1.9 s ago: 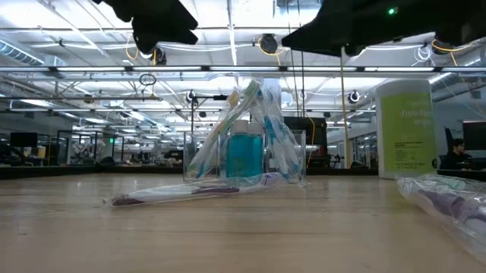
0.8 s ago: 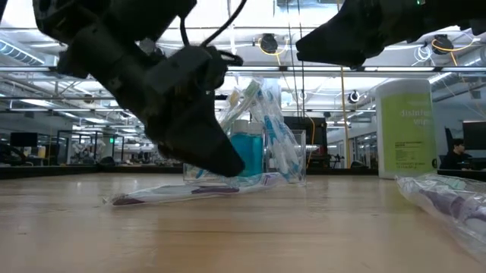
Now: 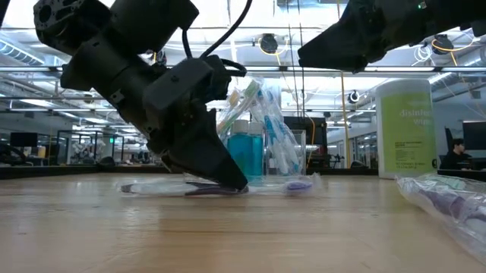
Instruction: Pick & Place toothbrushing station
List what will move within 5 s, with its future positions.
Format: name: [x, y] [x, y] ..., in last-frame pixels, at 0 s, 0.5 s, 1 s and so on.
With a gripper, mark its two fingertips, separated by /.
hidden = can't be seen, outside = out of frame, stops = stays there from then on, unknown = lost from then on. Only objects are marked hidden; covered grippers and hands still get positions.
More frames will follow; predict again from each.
wrapped purple toothbrush: [217, 187] [210, 124] [201, 13] [210, 44] [220, 75] [226, 101] [219, 112] [214, 121] stops
robot's left gripper: [226, 198]/[226, 198] [243, 99]/[243, 99] outside [222, 29]/[222, 29] [229, 66]/[229, 66] [233, 86]/[233, 86] [227, 97]/[227, 97] [216, 103]/[218, 103] [211, 111]/[220, 109] [201, 65]/[215, 58] [223, 80]/[234, 77]
robot's right gripper: [299, 55]/[301, 64] [299, 56]/[301, 65] [300, 57]/[301, 66] [300, 57]/[302, 67] [297, 61]/[300, 69] [296, 63]/[298, 71] stops

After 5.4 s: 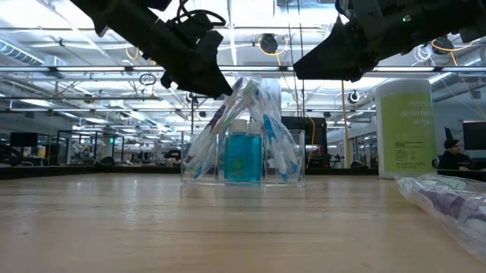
wrapped purple toothbrush: [213, 124] [213, 124] [209, 116] [196, 120] [196, 121] [200, 121] [200, 125] stops
robot's left gripper: [222, 94]/[231, 91] [226, 96]/[228, 95] [220, 87]/[220, 87] [199, 94]/[199, 94] [199, 100]/[199, 100] [199, 111]/[205, 109] [194, 98]/[203, 93] [195, 78]/[200, 71] [197, 81]/[202, 76] stops
robot's right gripper: [295, 69]/[298, 76] [296, 71]/[299, 78] [296, 71]/[299, 78] [295, 72]/[299, 78] [290, 74]/[295, 79] [290, 74]/[295, 79] [291, 70]/[292, 79] [309, 38]/[302, 60] [343, 59]/[342, 85] [432, 100]/[400, 121] [448, 208]/[398, 195]

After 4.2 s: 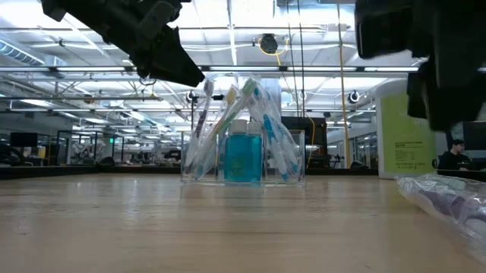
wrapped purple toothbrush: [457, 211] [460, 212] [462, 212] [367, 192] [264, 157] [218, 117] [219, 97] [217, 91] [216, 85] [216, 79] [222, 80]
robot's left gripper: [198, 83]/[203, 78] [199, 83]/[204, 79] [200, 83]/[204, 77] [202, 81]/[205, 70] [207, 63]/[209, 39] [229, 98]/[233, 76] [238, 95]/[242, 71] [243, 88]/[246, 65] [242, 87]/[244, 63] [241, 83]/[241, 78] [243, 86]/[243, 84]
robot's right gripper: [436, 87]/[431, 123] [453, 135]/[402, 141] [431, 211]/[396, 200] [390, 196]/[382, 193] [277, 98]/[275, 96] [248, 59]/[246, 57] [254, 61]/[253, 58] [269, 66]/[268, 64] [258, 44]/[257, 42] [259, 49]/[256, 44] [266, 42]/[263, 29]

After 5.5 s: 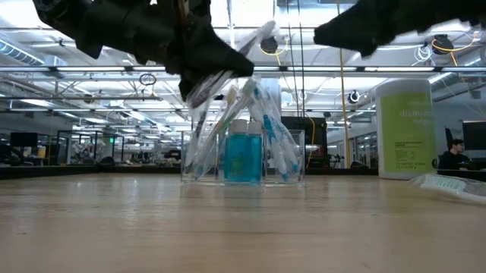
wrapped purple toothbrush: [230, 65] [238, 53] [242, 46] [242, 46] [255, 54] [277, 68] [298, 82] [291, 109] [289, 125] stops
robot's left gripper: [250, 71]/[250, 69] [257, 61]/[257, 59] [259, 50]/[259, 49] [259, 50]/[259, 49] [258, 53]/[259, 49] [254, 68]/[256, 59] [253, 74]/[255, 61] [253, 75]/[256, 63] [253, 77]/[256, 65] stops
robot's right gripper: [314, 34]/[314, 40] [309, 26]/[302, 44] [262, 12]/[259, 41] [247, 25]/[246, 40] [247, 30]/[247, 33] [260, 50]/[260, 52] [293, 68]/[294, 69] [285, 102]/[285, 103] [282, 118]/[284, 121] [298, 81]/[300, 91] [376, 70]/[366, 95]

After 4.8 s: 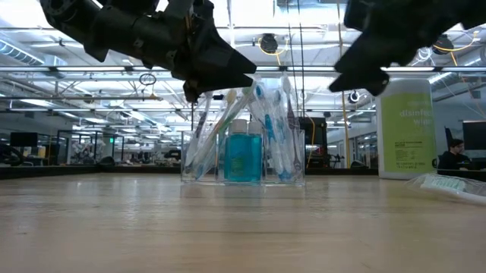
wrapped green toothbrush: [465, 191] [465, 191] [463, 193] [460, 193] [406, 140] [318, 51] [284, 39] [262, 47] [249, 55] [240, 59] [217, 62]
robot's left gripper: [250, 81]/[253, 69] [251, 79]/[254, 66] [252, 81]/[255, 69] [251, 81]/[254, 70] [250, 84]/[253, 73] [259, 50]/[258, 34] [261, 41]/[262, 26] [261, 43]/[263, 22] [260, 47]/[261, 37] [259, 51]/[260, 49] [227, 49]/[227, 49]
robot's right gripper: [334, 69]/[331, 88] [478, 132]/[460, 155] [468, 194]/[457, 204] [444, 197]/[437, 199] [379, 150]/[379, 150] outside [268, 3]/[268, 3] [253, 11]/[253, 11] [238, 16]/[238, 16] [239, 23]/[240, 27] [273, 23]/[272, 36]

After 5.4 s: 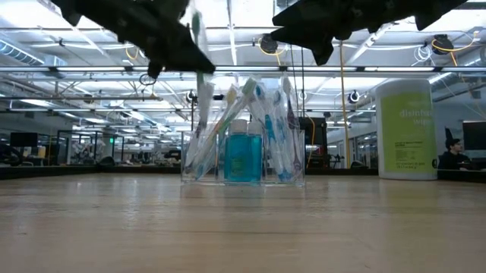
wrapped green toothbrush: [200, 82] [201, 114] [197, 116] [197, 118] [191, 121] [190, 122] [193, 122] [191, 122] [187, 124] stops
robot's left gripper: [214, 67]/[214, 66] [217, 105]/[217, 104] [211, 114]/[212, 113] [202, 123]/[208, 118] [201, 105]/[207, 98] [202, 100]/[203, 98] [205, 107]/[205, 107] [204, 116]/[207, 115] [201, 117]/[207, 113] [182, 105]/[186, 99] [156, 116]/[157, 113]
robot's right gripper: [274, 24]/[273, 36] [274, 24]/[273, 36] [274, 24]/[273, 36] [274, 24]/[273, 36] [274, 26]/[273, 37] [276, 31]/[275, 42] [275, 30]/[274, 41] [275, 29]/[274, 40] [275, 29]/[274, 40] [276, 31]/[275, 42] [300, 29]/[297, 44]

